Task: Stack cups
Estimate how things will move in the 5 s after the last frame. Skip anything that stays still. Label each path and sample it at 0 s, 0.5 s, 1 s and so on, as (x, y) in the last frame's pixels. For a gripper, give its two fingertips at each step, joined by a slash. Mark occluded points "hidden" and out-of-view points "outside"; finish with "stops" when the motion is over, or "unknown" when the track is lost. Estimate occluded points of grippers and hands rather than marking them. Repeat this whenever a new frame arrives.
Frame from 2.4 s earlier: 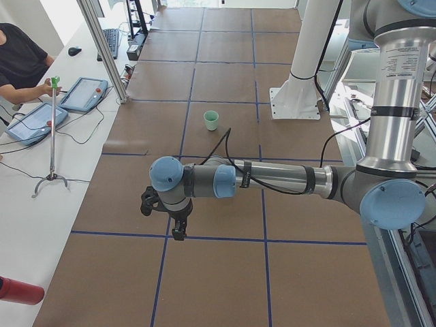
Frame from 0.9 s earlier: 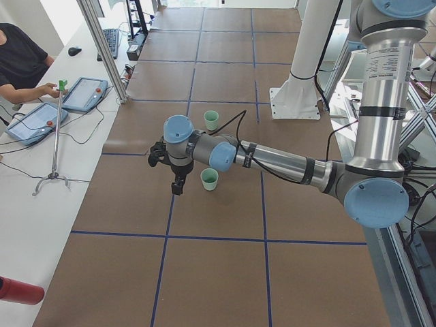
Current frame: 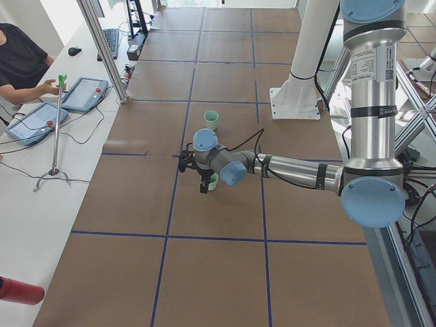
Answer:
light green cup: (209, 179) (209, 179) (209, 179) (209, 180) (203, 162) (194, 138) (186, 114) (194, 111) (203, 107) (209, 106) (209, 111)
robot's left gripper: (205, 191)/(209, 172) (203, 192)/(207, 174) (206, 193)/(210, 175) (208, 189)/(209, 182) (206, 179)/(207, 178) (184, 151)/(184, 150) (187, 119)/(187, 119) (205, 106)/(205, 105) (210, 110)/(210, 109) (209, 113)/(209, 112) (208, 115)/(208, 114)

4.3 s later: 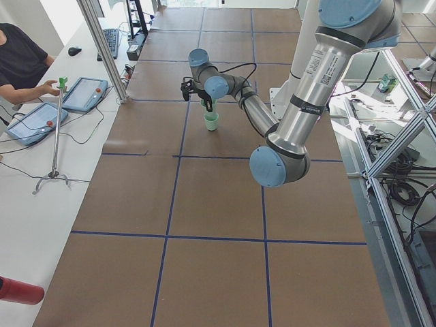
light green cup: (209, 104) (209, 109) (210, 114) (211, 118) stops
robot's left gripper: (210, 112)/(210, 111) (208, 115)/(208, 114) (209, 115)/(209, 114) (210, 118)/(209, 111) (206, 116)/(205, 102) (180, 126)/(184, 111) (161, 168)/(171, 151) (167, 205)/(175, 185) (183, 232)/(187, 209) (195, 239)/(196, 215) (193, 239)/(196, 215)

